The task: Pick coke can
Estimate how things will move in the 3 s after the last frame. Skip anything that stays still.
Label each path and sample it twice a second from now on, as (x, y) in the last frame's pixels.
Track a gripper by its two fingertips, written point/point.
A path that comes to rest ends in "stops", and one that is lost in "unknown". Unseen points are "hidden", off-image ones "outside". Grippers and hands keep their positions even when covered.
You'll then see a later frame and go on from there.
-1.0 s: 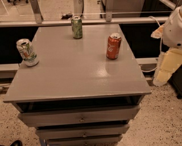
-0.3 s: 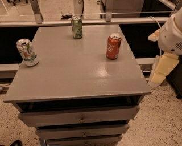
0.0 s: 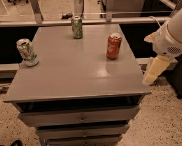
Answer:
red coke can: (114, 46) (114, 46) (114, 46) (114, 46) (114, 46) (114, 45) (115, 39)
robot gripper: (145, 83)/(145, 39) (131, 72)/(137, 36) (117, 62)/(127, 32) (111, 56)/(123, 32) (108, 53)/(117, 34) (109, 48)/(114, 37) (110, 42)/(113, 33)

